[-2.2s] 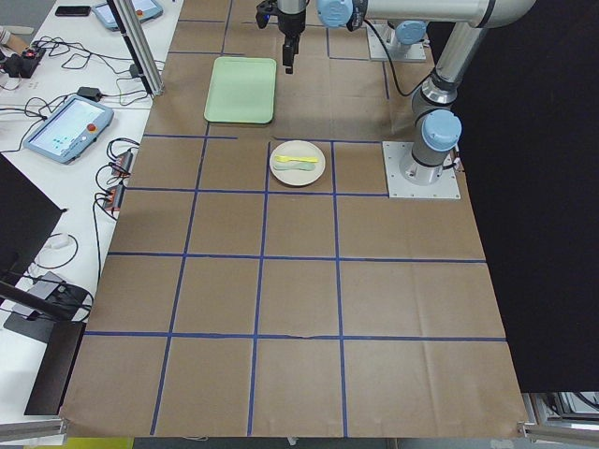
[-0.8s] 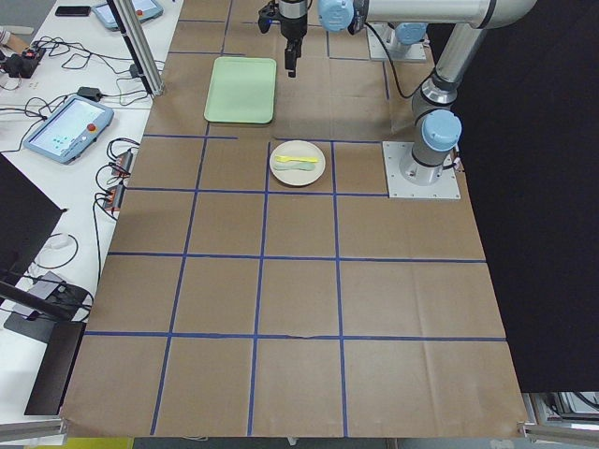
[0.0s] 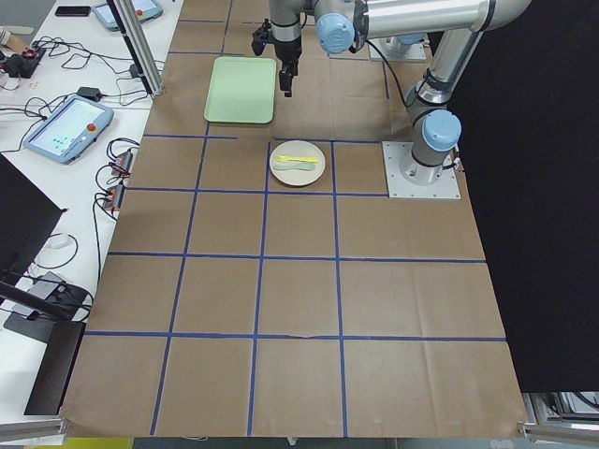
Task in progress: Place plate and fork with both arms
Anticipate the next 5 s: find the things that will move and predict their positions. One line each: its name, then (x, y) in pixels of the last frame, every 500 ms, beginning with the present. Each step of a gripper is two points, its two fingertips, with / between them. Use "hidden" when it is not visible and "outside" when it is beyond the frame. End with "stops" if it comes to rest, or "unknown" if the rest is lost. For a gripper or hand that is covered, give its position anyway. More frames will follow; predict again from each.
robot's left gripper: (289, 96)/(294, 76) (290, 131)/(295, 110) (292, 161)/(295, 139) (290, 181)/(294, 158) (291, 191)/(294, 169) (292, 190)/(294, 175) (293, 189)/(294, 178) (293, 187)/(294, 180) stops

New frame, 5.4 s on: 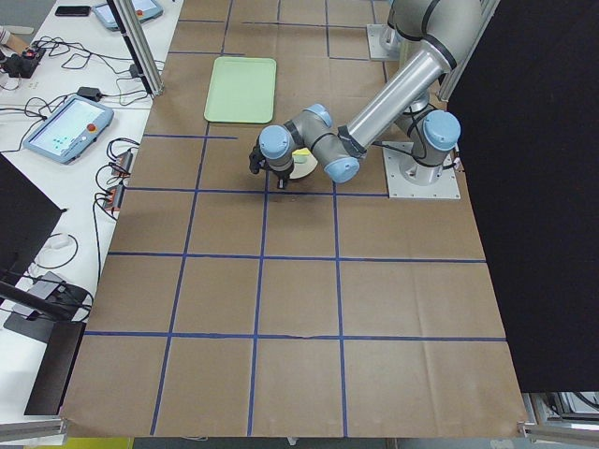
round white plate: (291, 157) (270, 122) (257, 109) (245, 99) (234, 91) stops
yellow fork: (290, 152) (269, 117) hidden hidden hidden hidden (234, 89) stops
pale green spoon: (289, 160) (268, 125) hidden hidden hidden hidden (233, 94) stops
robot's left gripper: (283, 174)/(284, 173) (269, 145)/(269, 144) (250, 118)/(250, 118) (237, 107)/(237, 106) (232, 106)/(232, 105) (232, 109)/(233, 103) (239, 98)/(241, 77) (265, 72)/(268, 51) (287, 58)/(292, 37) (298, 63)/(302, 41) (305, 70)/(307, 49)
robot's right gripper: outside outside outside outside outside outside outside outside (269, 3)/outside (250, 35)/(252, 22) (238, 61)/(240, 48)

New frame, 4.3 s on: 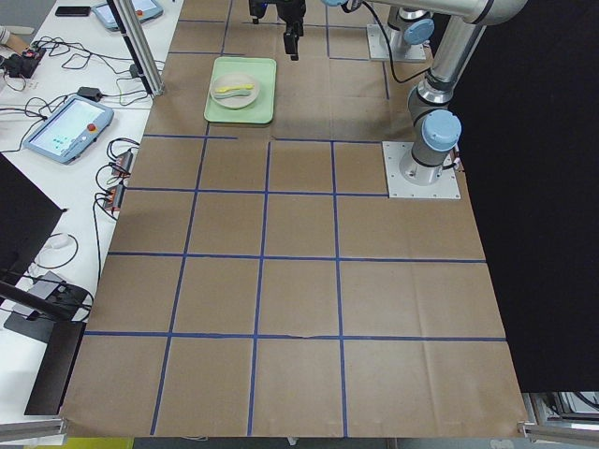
robot's left gripper: (294, 60)/(299, 38) (302, 68)/(306, 47) (307, 72)/(309, 54) (295, 80)/(298, 62) (292, 78)/(294, 61) (290, 73)/(292, 56) stops
robot's right gripper: (257, 22)/(259, 8) (241, 53)/(243, 39) (234, 71)/(237, 59) (236, 81)/(237, 72) (238, 87)/(239, 79) (237, 87)/(238, 79) (238, 91)/(240, 83) (238, 91)/(239, 84) (238, 90)/(239, 86) (237, 89)/(238, 86) (234, 84)/(235, 81)

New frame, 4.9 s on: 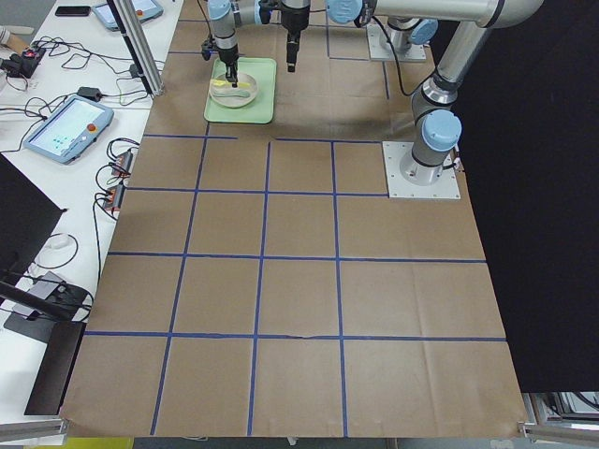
yellow fork: (231, 84) (233, 70) (235, 59) (238, 58) (240, 62) stops
robot's left gripper: (291, 73)/(293, 55) (291, 73)/(293, 55) (291, 74)/(293, 56) (294, 75)/(296, 58) (301, 82)/(303, 64) (305, 83)/(306, 66) (300, 84)/(301, 66) (291, 83)/(292, 65) (288, 81)/(289, 63) stops
robot's right gripper: (234, 86)/(235, 84) (237, 73)/(238, 70) (238, 61)/(239, 58) (242, 60)/(242, 57) (245, 66)/(245, 64) (243, 65)/(244, 57) (243, 46)/(246, 32) (256, 7)/outside outside outside outside

